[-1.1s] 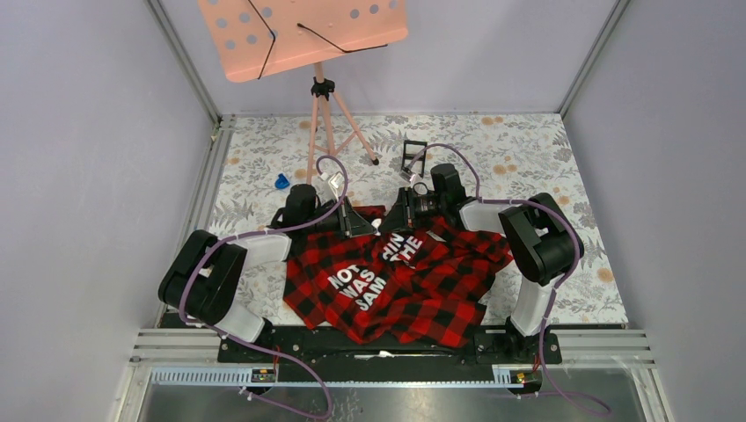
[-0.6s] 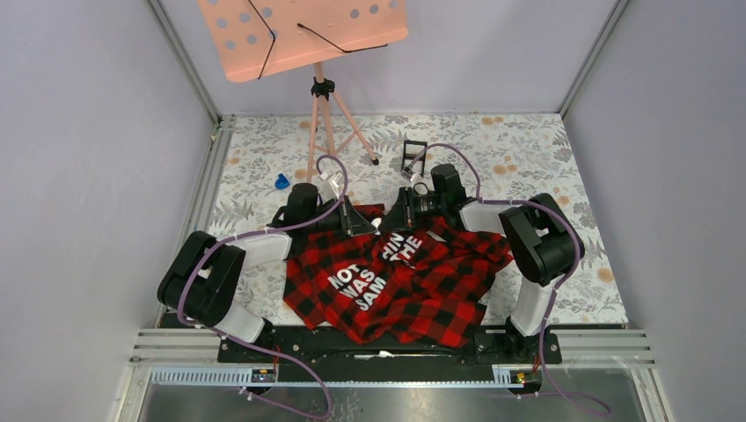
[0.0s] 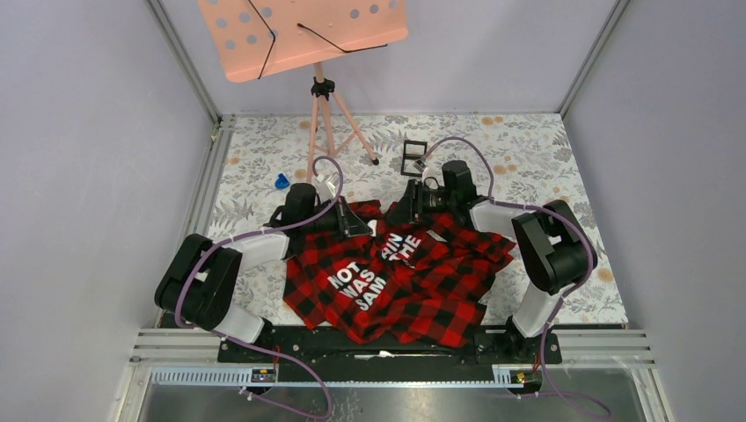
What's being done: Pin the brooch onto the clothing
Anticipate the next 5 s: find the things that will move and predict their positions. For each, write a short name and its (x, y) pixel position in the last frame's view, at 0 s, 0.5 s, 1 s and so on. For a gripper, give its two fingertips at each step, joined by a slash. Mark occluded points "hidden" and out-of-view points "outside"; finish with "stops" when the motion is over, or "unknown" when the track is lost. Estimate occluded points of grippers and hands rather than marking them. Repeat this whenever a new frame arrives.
red plaid shirt: (393, 273) (393, 273) (393, 271) (393, 269) (393, 268) (390, 267) (385, 266) (383, 266) (374, 265) (377, 258) (378, 255)
small round brooch: (373, 226) (371, 227) (371, 227) (368, 227) (364, 226) (355, 229) (344, 227) (342, 227) (338, 224) (346, 217) (349, 212)
robot's left gripper: (372, 231)/(372, 230) (358, 234)/(373, 231) (329, 217)/(357, 211) (333, 218)/(362, 214) (349, 226)/(357, 225) (332, 223)/(333, 223) (309, 224)/(310, 224) (309, 224)/(310, 224) (301, 223)/(302, 223) (300, 223)/(301, 222) (291, 221)/(313, 210)
robot's right gripper: (385, 219)/(389, 221) (392, 217)/(403, 217) (430, 221)/(451, 222) (481, 222)/(503, 231) (487, 240)/(497, 244) (498, 237)/(498, 237) (496, 219)/(506, 223) (473, 242)/(487, 249) (500, 206)/(500, 206) (536, 172)/(536, 172) (507, 184)/(530, 194)

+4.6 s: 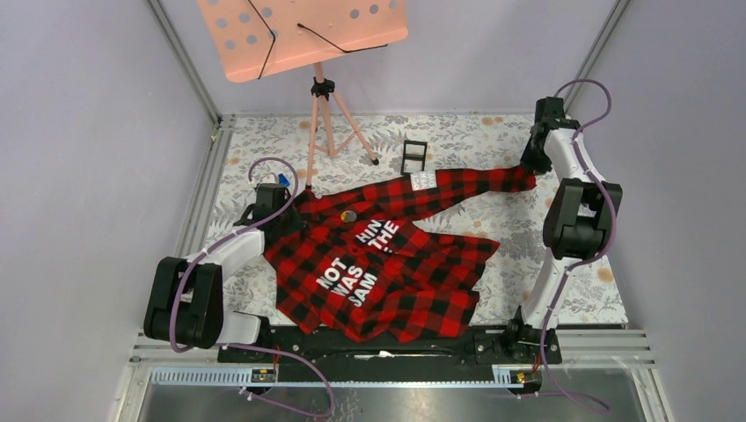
red plaid shirt: (378, 256) (378, 254) (378, 254) (384, 253) (391, 254) stops
small round brooch: (349, 216) (350, 211) (350, 211) (352, 210) (361, 212) stops
robot's left gripper: (299, 223)/(303, 221) (296, 219)/(318, 208) (312, 230)/(336, 221) (308, 230)/(330, 218) (306, 231)/(328, 219) (321, 204)/(341, 196) (354, 194)/(369, 190) (363, 201)/(376, 198) (360, 197)/(374, 193) (357, 197)/(376, 192) (336, 191)/(362, 188)
robot's right gripper: (528, 171)/(534, 174) (497, 203)/(520, 216) (480, 256)/(489, 263) (512, 227)/(512, 227) (513, 243)/(535, 258) (449, 231)/(470, 237) (375, 249)/(387, 248) (373, 258)/(384, 259) (377, 271)/(388, 273) (377, 279)/(394, 282) (404, 238)/(430, 240)

